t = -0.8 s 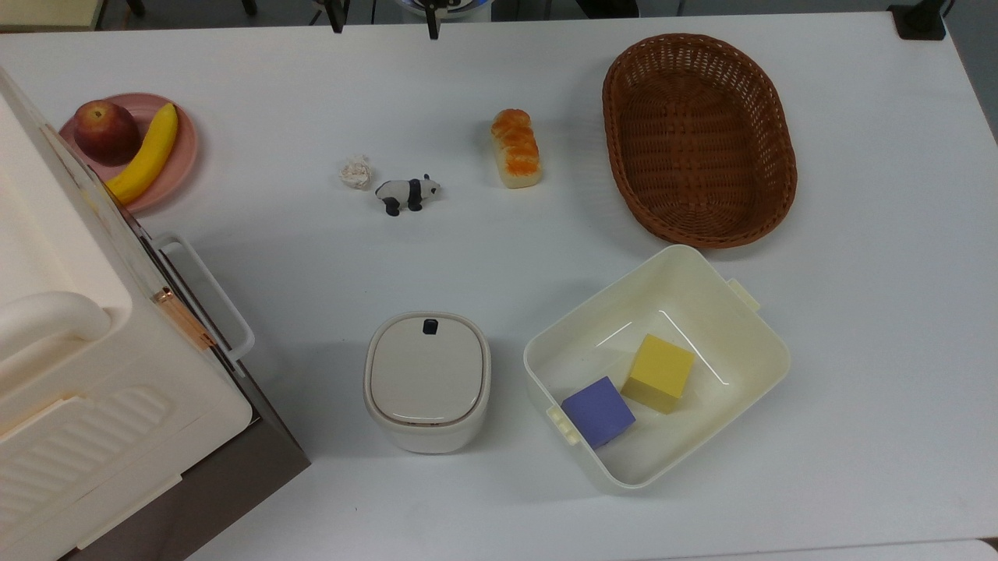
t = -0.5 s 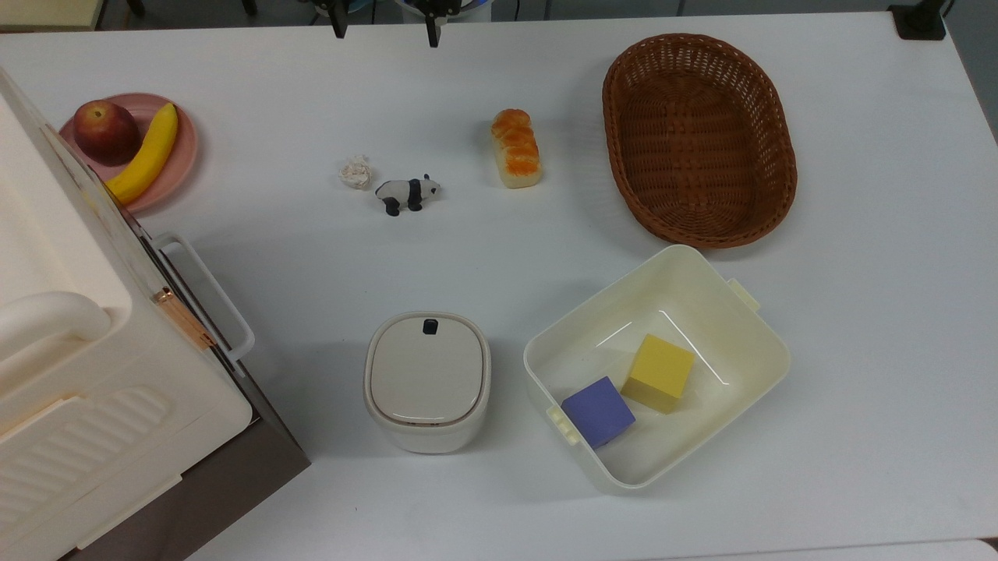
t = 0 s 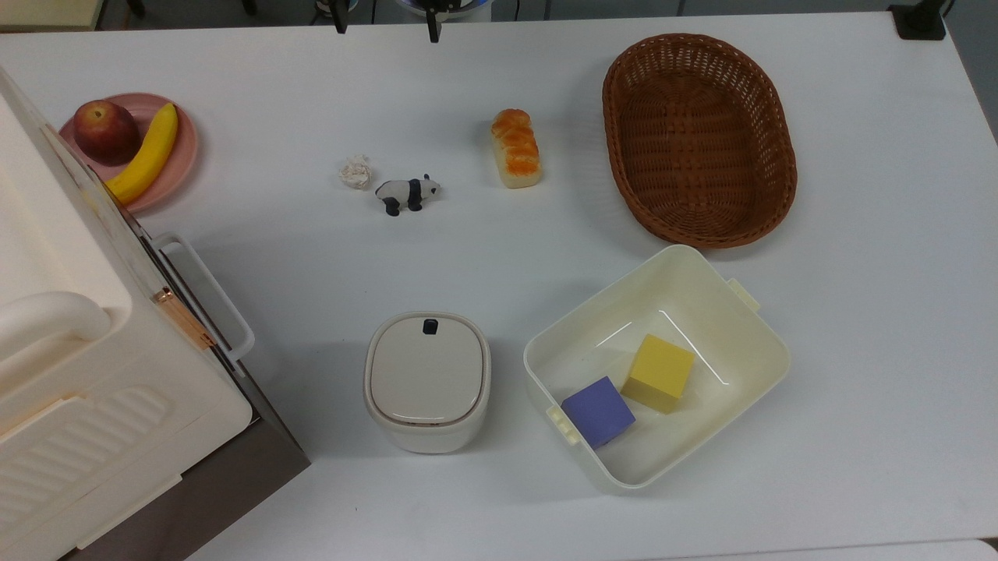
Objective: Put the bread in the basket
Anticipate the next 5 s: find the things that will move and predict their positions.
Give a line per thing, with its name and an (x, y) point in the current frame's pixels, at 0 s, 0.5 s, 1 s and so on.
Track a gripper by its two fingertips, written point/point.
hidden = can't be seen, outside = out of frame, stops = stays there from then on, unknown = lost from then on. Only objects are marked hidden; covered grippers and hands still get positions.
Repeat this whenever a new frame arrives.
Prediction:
golden bread roll: (516, 148) (516, 148) (516, 148) (516, 148) (516, 148) (516, 148) (516, 148) (508, 151) (507, 158) (520, 155) (555, 146)
gripper: (348, 27)/(432, 35) (349, 34)/(432, 42) (369, 78)/(447, 78) (411, 95)/(482, 91) (443, 107)/(511, 101) (481, 129)/(545, 121) (477, 144)/(538, 136) (477, 151)/(526, 144) (493, 162)/(510, 158) (496, 162)/(505, 160) (547, 151)/(557, 149)

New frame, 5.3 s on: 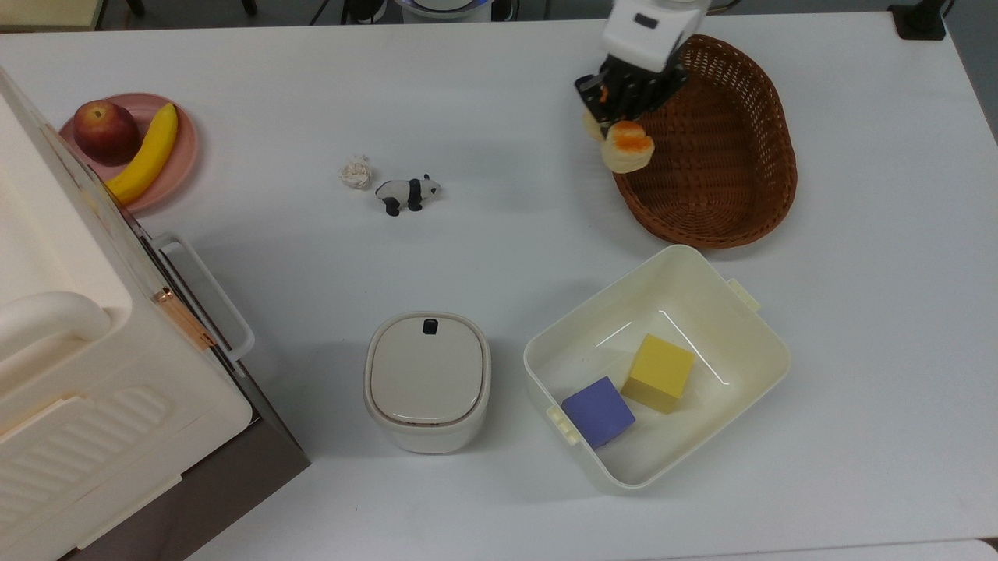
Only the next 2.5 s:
golden bread roll: (616, 132) (649, 126) (664, 130) (685, 136) (705, 134) (714, 134)
gripper: (611, 134)/(620, 132) (644, 128)/(652, 126) (642, 128)/(674, 118) (630, 127)/(687, 111) (531, 149)/(598, 145) (394, 102)/(471, 112)

